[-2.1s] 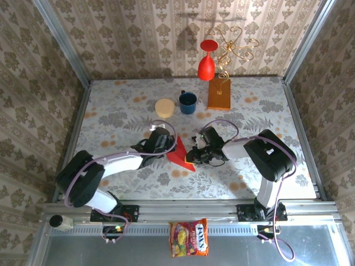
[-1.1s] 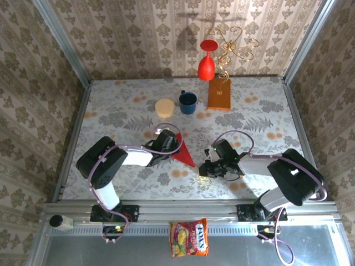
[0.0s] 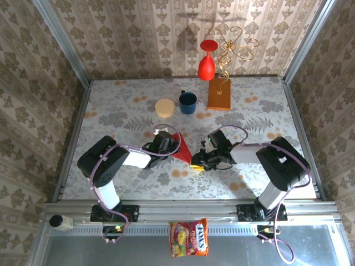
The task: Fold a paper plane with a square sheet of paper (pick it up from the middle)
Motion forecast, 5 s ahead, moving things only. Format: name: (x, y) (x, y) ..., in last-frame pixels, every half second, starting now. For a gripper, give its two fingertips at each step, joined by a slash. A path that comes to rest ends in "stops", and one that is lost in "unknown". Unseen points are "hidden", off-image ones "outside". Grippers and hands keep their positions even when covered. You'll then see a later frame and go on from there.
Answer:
red folded paper: (178, 149) (178, 148) (179, 148) (181, 146) hidden hidden (213, 145) (207, 151) (207, 150) (207, 151) (203, 151)
robot's left gripper: (177, 143)/(177, 143) (177, 143)/(177, 143) (177, 143)/(177, 143) (177, 143)/(177, 143) (159, 138)/(159, 138) (147, 146)/(147, 146) (144, 148)/(144, 148) (150, 144)/(151, 144) (209, 146)/(209, 146) (216, 152)/(216, 152) (206, 151)/(206, 151)
robot's right gripper: (191, 165)/(195, 168) (192, 158)/(195, 160) (191, 158)/(194, 160) (189, 158)/(189, 158) (208, 131)/(208, 131) (231, 141)/(231, 141) (202, 167)/(207, 162) (200, 142)/(209, 141) (230, 141)/(237, 145) (225, 147)/(231, 152) (217, 150)/(223, 154)

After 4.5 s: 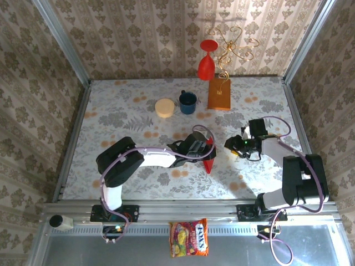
red folded paper: (207, 151) (203, 151) (198, 152) (194, 152) (194, 151) (193, 150) (191, 148) (191, 148) (191, 148) (190, 149) (189, 150)
robot's left gripper: (216, 152)/(216, 152) (206, 151)/(206, 151) (199, 152)/(199, 152) (196, 149)/(196, 149) (200, 143)/(200, 143) (197, 154)/(197, 154) (194, 153)/(194, 153) stops
robot's right gripper: (225, 147)/(231, 152) (217, 150)/(223, 154) (208, 153)/(214, 156) (202, 154)/(205, 156) (201, 155)/(204, 157) (201, 155)/(204, 157) (199, 150)/(204, 152) (195, 149)/(199, 151) (198, 151)/(202, 154) (196, 149)/(200, 151) (195, 148)/(199, 150)

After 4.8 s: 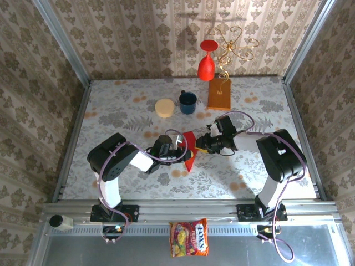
red folded paper: (189, 150) (189, 149) (190, 150) (197, 155) (201, 156) (201, 154) (202, 154) (202, 153) (197, 153) (200, 155) (197, 156)
robot's left gripper: (193, 154)/(193, 154) (193, 154)/(193, 154) (190, 153)/(190, 153) (186, 157)/(189, 157) (185, 161)/(191, 165) (196, 162)/(204, 168) (200, 162)/(207, 168) (203, 165)/(204, 165) (194, 165)/(194, 165) (197, 167)/(197, 167) (194, 169)/(194, 169)
robot's right gripper: (195, 148)/(199, 150) (195, 149)/(198, 150) (198, 152)/(198, 152) (207, 158)/(207, 158) (210, 160)/(210, 160) (209, 158)/(209, 158) (210, 158)/(210, 158) (210, 158)/(210, 158) (211, 145)/(216, 148) (196, 139)/(198, 139) (198, 151)/(198, 151)

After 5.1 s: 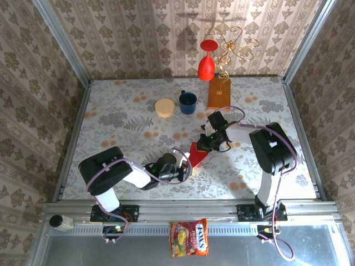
robot's left gripper: (194, 169)/(194, 169) (194, 169)/(194, 169) (192, 168)/(192, 168) (192, 166)/(192, 166) (189, 165)/(189, 165) (190, 163)/(190, 163) stops
robot's right gripper: (197, 151)/(197, 151) (193, 145)/(193, 145) (194, 148)/(194, 148) (194, 147)/(194, 147) (194, 147)/(194, 147) (195, 146)/(195, 146) (196, 141)/(196, 141) (196, 159)/(196, 159) (193, 157)/(193, 157) stops

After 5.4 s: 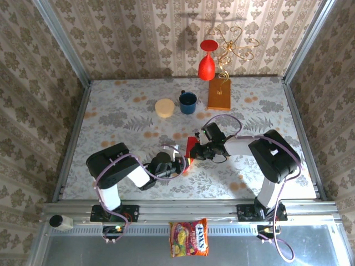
robot's left gripper: (189, 160)/(189, 160) (188, 161)/(188, 161) (193, 162)/(193, 162) (191, 164)/(192, 164) (188, 169)/(188, 169) (192, 162)/(192, 162) (192, 168)/(192, 169) (191, 169)/(191, 169) (191, 169)/(191, 169) (193, 167)/(193, 167) (194, 166)/(194, 166)
robot's right gripper: (191, 157)/(191, 157) (191, 157)/(191, 157) (191, 157)/(191, 157) (191, 157)/(191, 157) (191, 158)/(191, 158) (191, 158)/(191, 158) (191, 158)/(191, 158) (195, 154)/(195, 154) (191, 159)/(191, 159) (194, 153)/(194, 153) (197, 145)/(197, 145)

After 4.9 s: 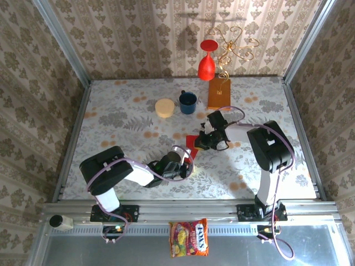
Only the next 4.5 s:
robot's left gripper: (194, 166)/(194, 166) (194, 166)/(194, 166) (193, 168)/(194, 169) (177, 150)/(185, 151) (170, 161)/(178, 162) (177, 162)/(184, 163) (181, 160)/(187, 162) (179, 157)/(187, 159) (176, 156)/(185, 158) (182, 145)/(191, 148)
robot's right gripper: (195, 147)/(195, 147) (201, 137)/(201, 137) (212, 136)/(212, 136) (206, 150)/(210, 152) (193, 155)/(201, 157) (195, 157)/(198, 158) (199, 162)/(199, 162) (197, 153)/(197, 153) (202, 153)/(206, 155) (205, 135)/(210, 138)

